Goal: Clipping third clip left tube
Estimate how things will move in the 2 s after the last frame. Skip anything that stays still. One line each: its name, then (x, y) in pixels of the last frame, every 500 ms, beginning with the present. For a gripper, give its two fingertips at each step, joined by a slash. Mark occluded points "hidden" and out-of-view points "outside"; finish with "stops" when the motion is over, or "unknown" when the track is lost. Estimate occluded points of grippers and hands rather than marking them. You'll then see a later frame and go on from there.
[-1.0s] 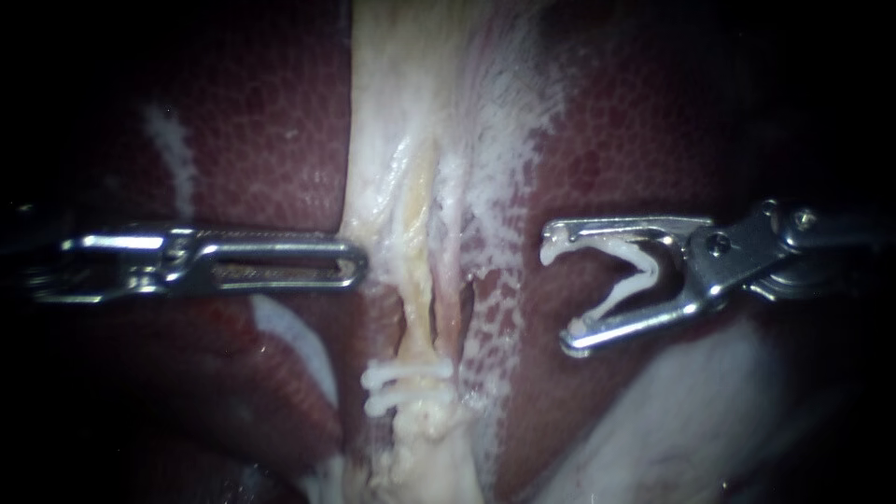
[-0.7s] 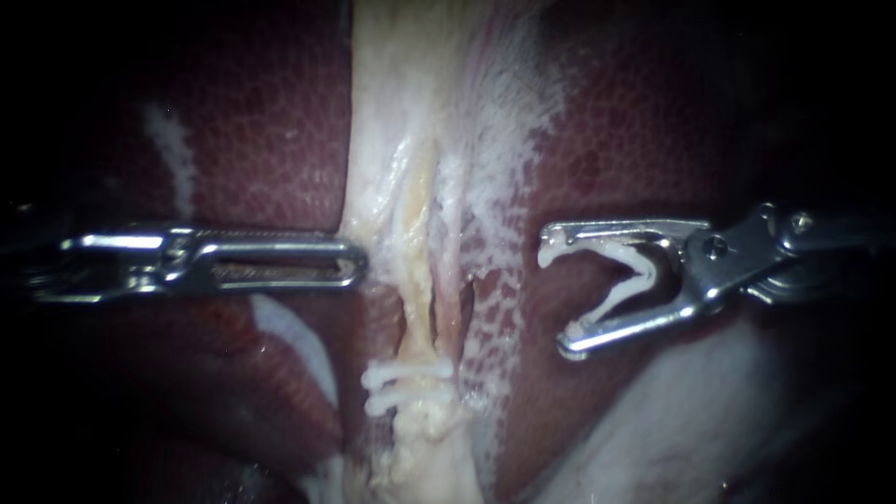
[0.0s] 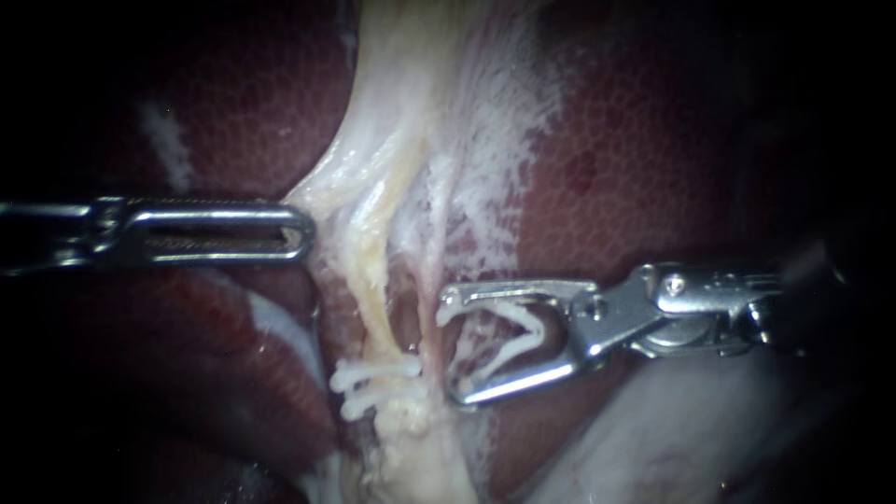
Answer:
white surgical clip: (494, 337) (442, 332) (393, 346) (357, 361) (367, 322)
right gripper: (444, 294)/(456, 400) (393, 291)/(407, 388) (357, 304)/(349, 405) (308, 325)/(326, 421) (313, 285)/(332, 382)

